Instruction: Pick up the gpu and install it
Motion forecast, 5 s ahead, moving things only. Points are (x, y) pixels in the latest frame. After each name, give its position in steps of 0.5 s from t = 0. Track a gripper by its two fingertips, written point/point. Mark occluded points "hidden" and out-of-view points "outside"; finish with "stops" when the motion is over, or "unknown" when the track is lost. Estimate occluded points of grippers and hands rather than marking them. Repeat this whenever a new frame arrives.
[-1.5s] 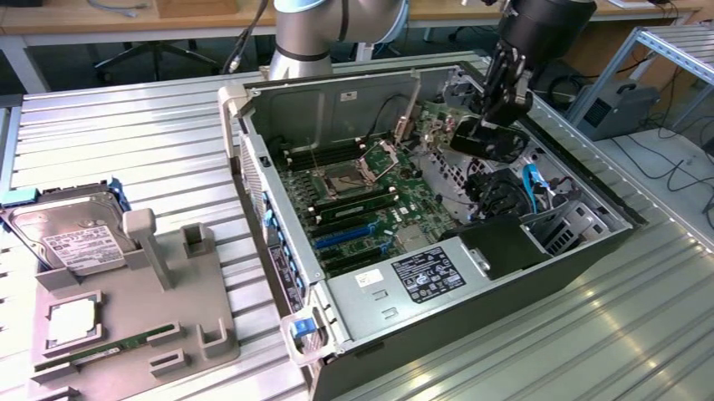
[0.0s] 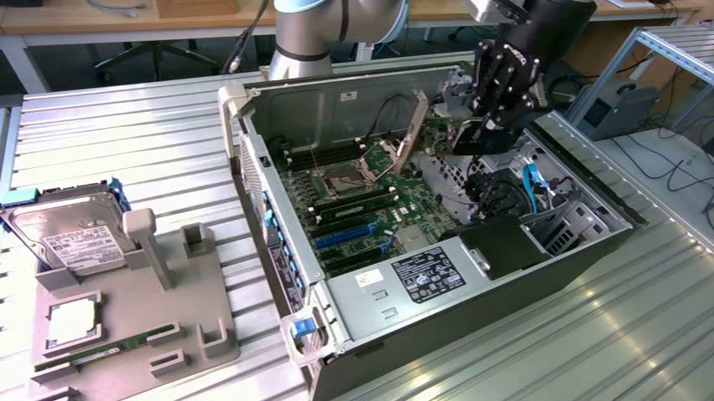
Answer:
graphics card with metal bracket: (457, 136) (453, 136) (448, 136) (443, 137) (438, 137) (430, 137) (413, 139) (404, 141) (400, 141) (396, 146) (392, 150)
gripper: (475, 127)/(480, 136) (476, 127)/(482, 136) (466, 128)/(472, 137) (459, 128)/(465, 137) (451, 128)/(458, 137) (442, 126)/(449, 135) (429, 128)/(435, 137) (417, 131)/(423, 140) (417, 131)/(423, 140) (415, 135)/(421, 144) (408, 138)/(414, 147)

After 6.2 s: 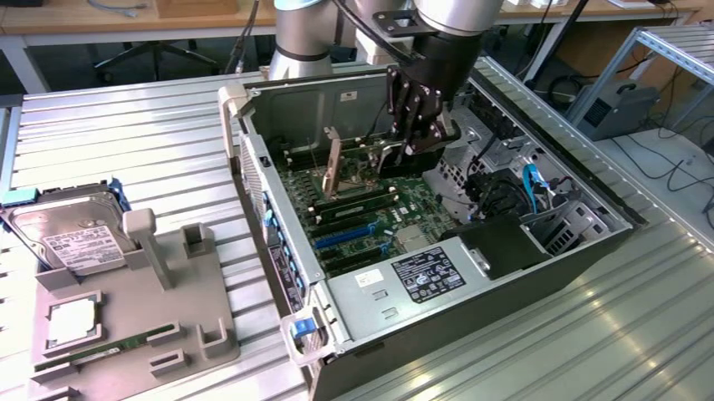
graphics card with metal bracket: (383, 160) (382, 163) (381, 165) (380, 167) (379, 170) (377, 174) (375, 178) (373, 182) (370, 186) (366, 191) (362, 196)
gripper: (397, 150)/(403, 159) (397, 152)/(402, 161) (397, 152)/(402, 161) (396, 154)/(401, 163) (394, 160)/(399, 169) (392, 161)/(397, 171) (392, 164)/(397, 173) (387, 173)/(392, 182) (383, 178)/(388, 187) (377, 184)/(382, 193) (374, 187)/(379, 197)

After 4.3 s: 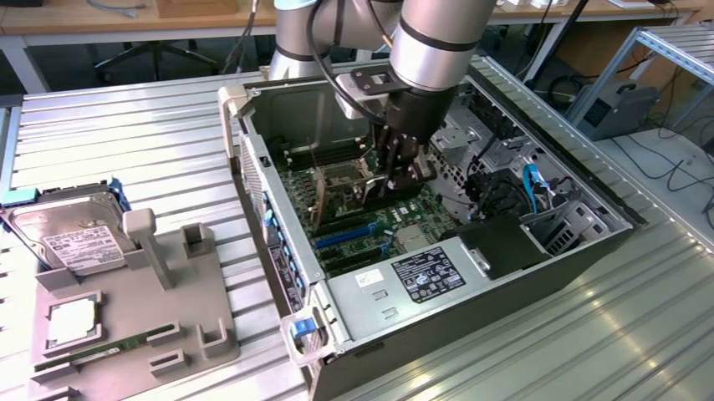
graphics card with metal bracket: (368, 189) (364, 194) (360, 199) (357, 203) (356, 204) (355, 206) (353, 208) (351, 210) (350, 213) stops
gripper: (380, 182)/(385, 192) (375, 186)/(380, 196) (373, 190)/(378, 199) (370, 192)/(375, 202) (370, 194)/(375, 203) (366, 196)/(371, 205) (365, 198)/(369, 208) (363, 200)/(368, 210) (362, 203)/(367, 212) (359, 204)/(364, 214) (357, 205)/(362, 215)

